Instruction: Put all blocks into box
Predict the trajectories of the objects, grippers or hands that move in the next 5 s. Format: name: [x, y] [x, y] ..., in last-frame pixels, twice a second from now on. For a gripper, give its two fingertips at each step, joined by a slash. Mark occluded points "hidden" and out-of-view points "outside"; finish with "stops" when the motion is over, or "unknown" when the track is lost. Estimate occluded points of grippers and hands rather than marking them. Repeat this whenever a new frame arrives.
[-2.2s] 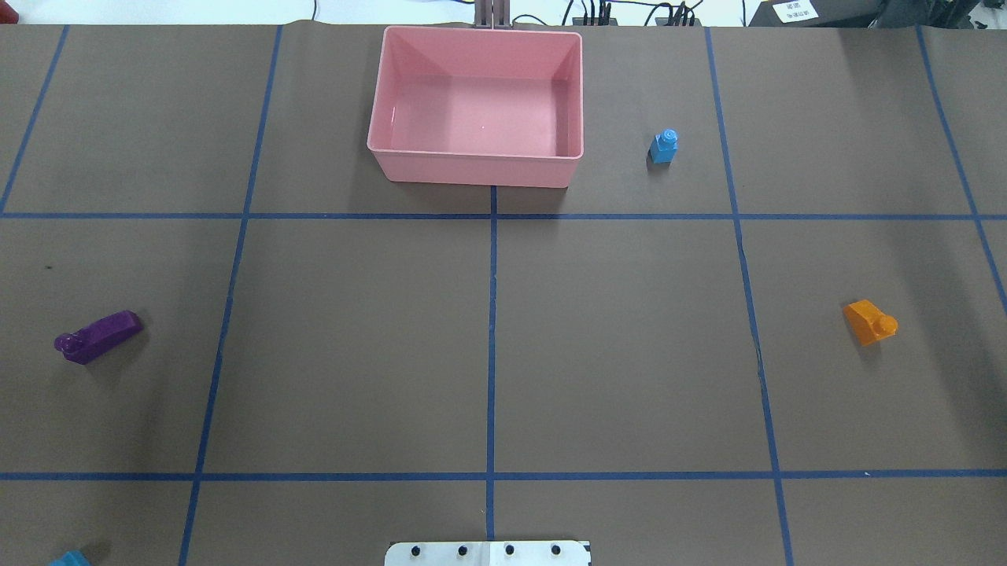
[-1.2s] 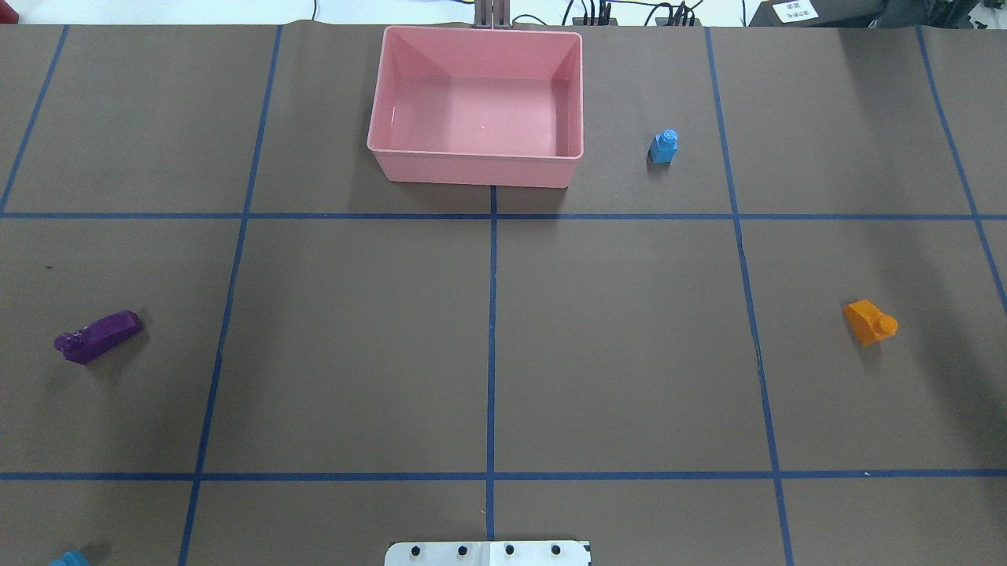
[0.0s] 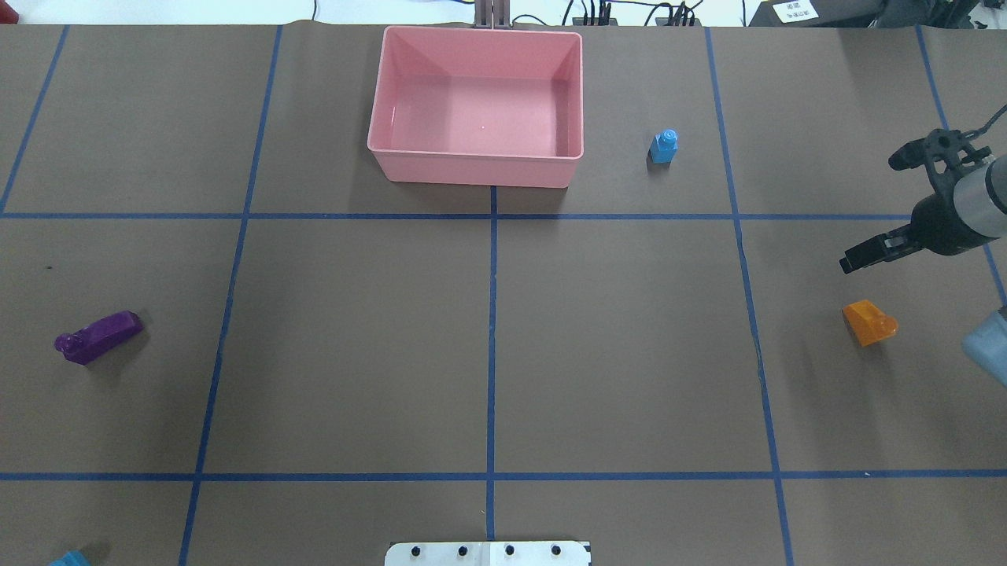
orange block: [870, 322] [870, 322] [870, 322] [871, 320] [871, 316] [880, 285] [872, 238] [833, 189] [804, 150] [797, 122] [768, 77]
robot's left gripper: outside outside outside outside outside outside outside [22, 285]/[56, 317] [58, 311]/[89, 348] [68, 325]/[98, 364] [74, 337]/[103, 374]
robot's right gripper: [843, 266]/[895, 251] [844, 297]/[893, 280] [842, 317]/[890, 299] [851, 338]/[898, 322] [867, 342]/[885, 336] [875, 312]/[894, 306] [866, 267]/[885, 261] [819, 217]/[838, 210] [783, 180]/[802, 173] [785, 157]/[804, 150] [762, 121]/[782, 114]

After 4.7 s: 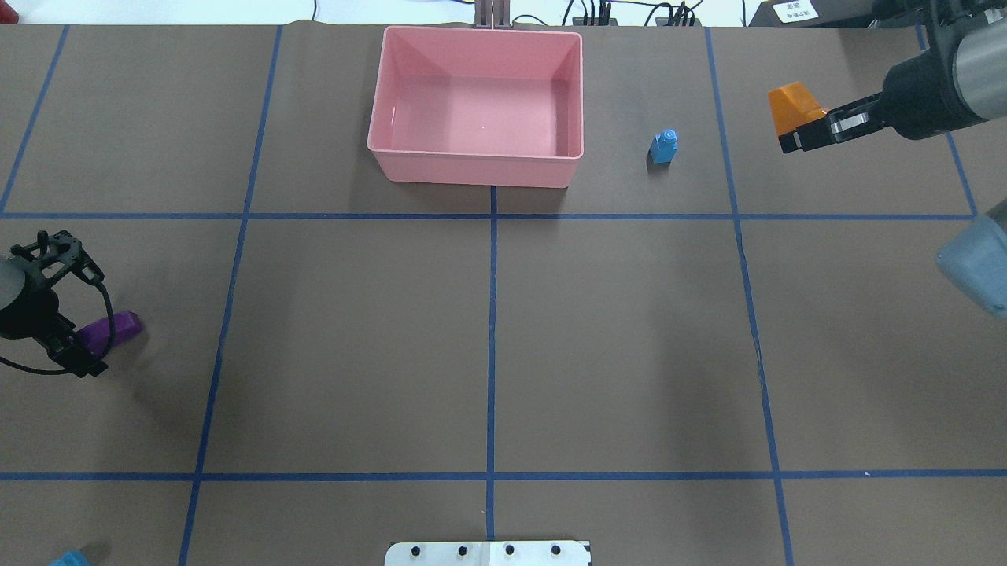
orange block: [798, 109] [737, 46] [642, 5] hidden [488, 8] [490, 54] [493, 90] stops
purple block: [99, 336] [99, 336] [113, 341] [116, 329] [107, 294] [161, 223] [220, 147] [303, 85] [407, 60] [454, 48] [457, 46]
robot's left gripper: [73, 334]/[102, 372] [76, 338]/[103, 373] [97, 348]/[108, 362] [104, 342]/[115, 355] [96, 304]/[107, 315] [139, 252]/[153, 259] [217, 170]/[236, 169] [303, 88]/[326, 80] [413, 73]/[435, 65] [456, 64]/[477, 56] [453, 63]/[474, 56]
robot's right gripper: [780, 143]/[800, 136] [728, 89]/[748, 82] [635, 41]/[656, 35] [526, 41]/[548, 35] [488, 48]/[509, 43] [476, 57]/[529, 47] [500, 43]/[560, 36] [602, 46]/[662, 37] [655, 76]/[710, 62] [656, 107]/[707, 92] [647, 135]/[694, 119]

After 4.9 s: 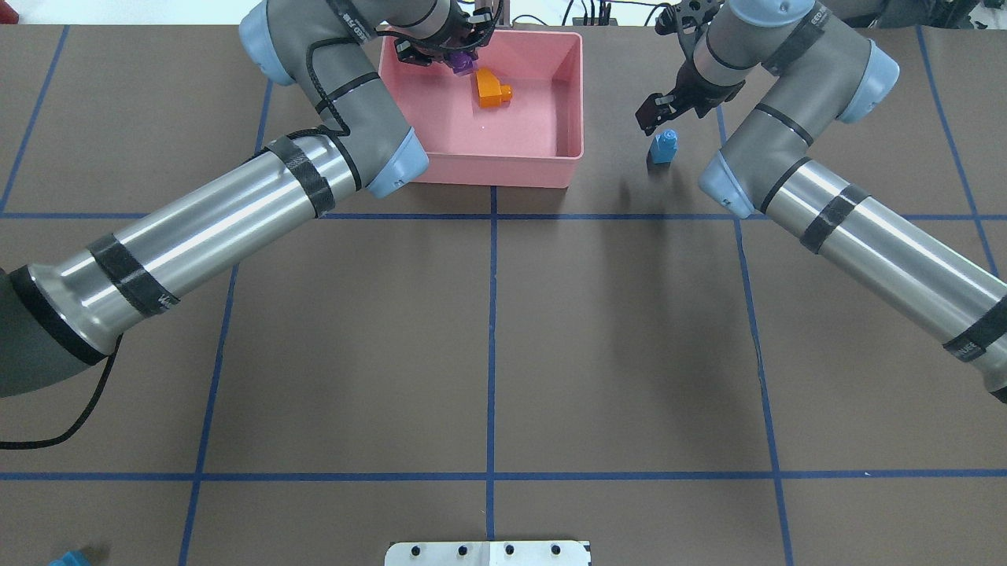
purple block: [458, 46] [454, 48] [441, 69] [428, 89] [419, 104] stops
small blue block: [664, 146] [664, 145] [663, 136] [662, 128] [657, 108] [640, 56] [601, 31] [545, 43] [505, 65] [502, 108] [502, 118]
robot's left gripper: [454, 63]/[474, 56] [452, 63]/[473, 57] [447, 62]/[471, 54] [435, 49]/[490, 29] [407, 36]/[466, 8] [255, 120]/[318, 98] [136, 249]/[203, 247] [96, 361]/[160, 379] [29, 435]/[83, 472] outside/[35, 550] outside
robot's right gripper: [648, 130]/[696, 113] [647, 149]/[693, 132] [644, 155]/[690, 139] [651, 150]/[674, 142] [649, 112]/[667, 106] [641, 58]/[660, 55] [590, 19]/[611, 19] [531, 43]/[552, 41] [494, 64]/[515, 62] [471, 59]/[515, 59] [462, 25]/[526, 28]

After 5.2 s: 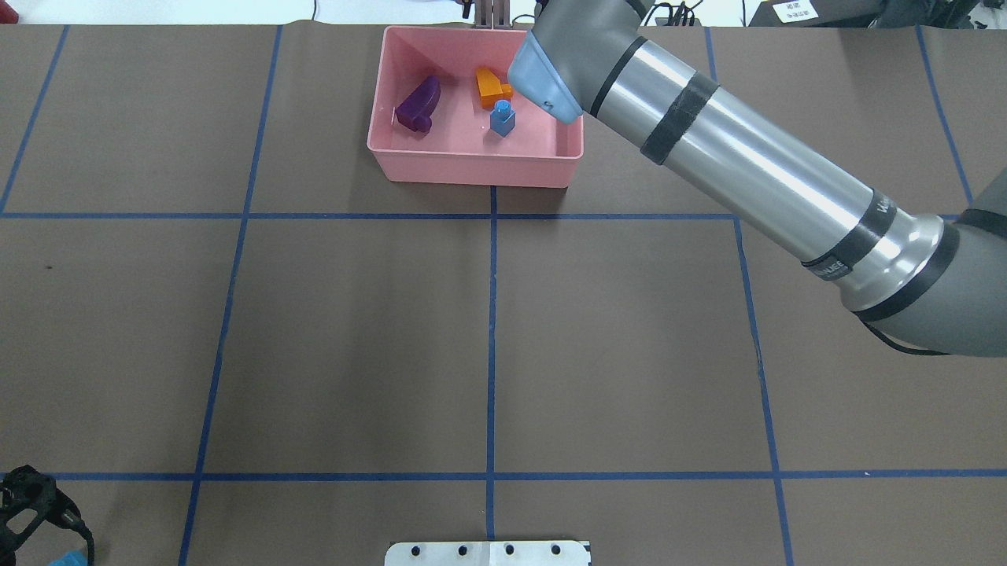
long blue block: [66, 561] [66, 561] [66, 561] [67, 562] [75, 564] [93, 540] [114, 497] [143, 401] [170, 343] [195, 320] [219, 298]
robot's left gripper: outside outside outside outside outside outside [105, 506]/[126, 513] [141, 399]/[160, 403] [171, 355]/[190, 357] [210, 325]/[231, 327] [223, 308]/[244, 309]
robot's right gripper: [470, 14]/[535, 19] [537, 21]/[605, 29] [627, 51]/[694, 54] [719, 90]/[787, 83] [763, 103]/[831, 94] [829, 160]/[896, 148] [906, 243]/[972, 229] outside outside outside outside

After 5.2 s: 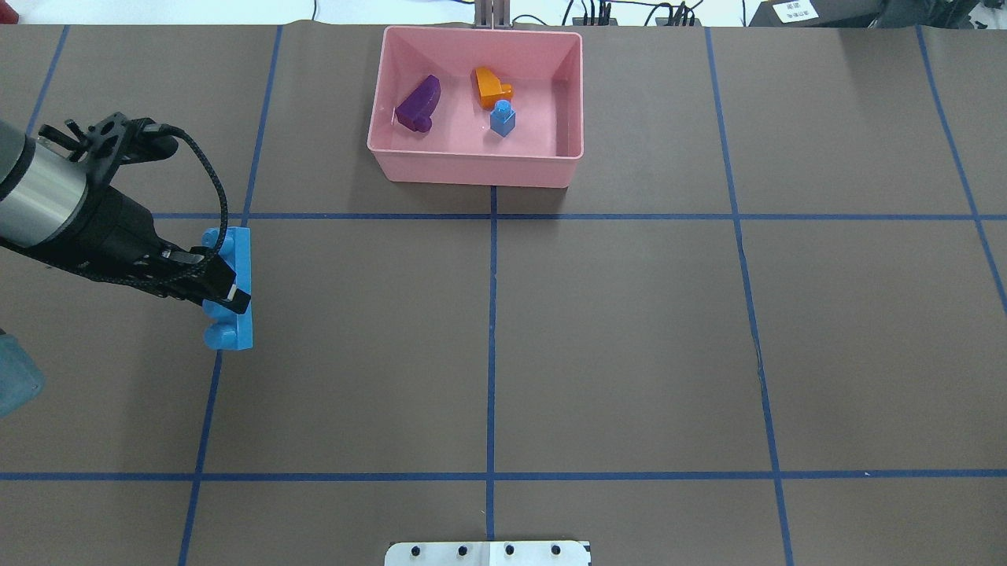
long blue block: [228, 289] [226, 284] [224, 278] [241, 261] [271, 230] [285, 213] [306, 194] [350, 164] [418, 118] [472, 76] [486, 66]
robot's left gripper: [225, 306]/[246, 306] [227, 304]/[248, 305] [222, 296]/[243, 297] [234, 282]/[255, 283] [268, 246]/[290, 247] [281, 230]/[302, 231] [302, 212]/[323, 213] [335, 189]/[357, 189] [410, 138]/[433, 136] [469, 85]/[492, 82] [474, 70]/[495, 68]

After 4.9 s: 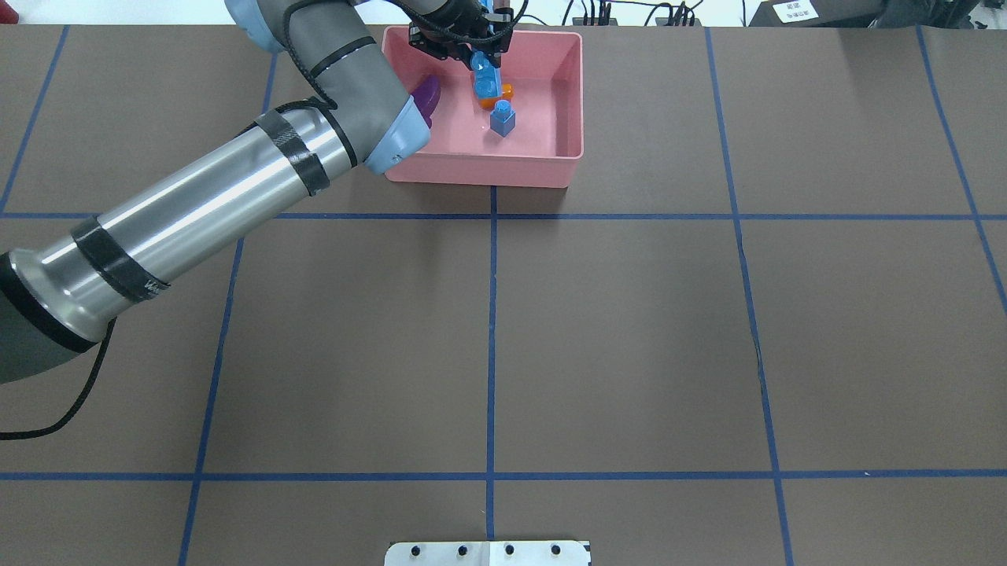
small blue block: [502, 118] [507, 114] [533, 98] [541, 93] stops
long blue block: [486, 52] [484, 112] [470, 126] [466, 131] [466, 131] [466, 131] [466, 131] [466, 131] [466, 131] [460, 132] [448, 135]
green block: hidden hidden hidden hidden hidden hidden hidden hidden hidden [512, 61] [530, 131]
robot's left gripper: [476, 68]/[497, 66] [466, 80]/[504, 78] [463, 81]/[520, 76] [470, 83]/[527, 73] [460, 93]/[516, 81] [435, 112]/[488, 99] [380, 112]/[431, 98] [263, 41]/[313, 17] [123, 5]/outside [64, 10]/outside [17, 37]/[72, 24]
robot's right gripper: outside outside outside outside outside outside outside outside outside [479, 13]/[523, 11] [474, 7]/[538, 4]

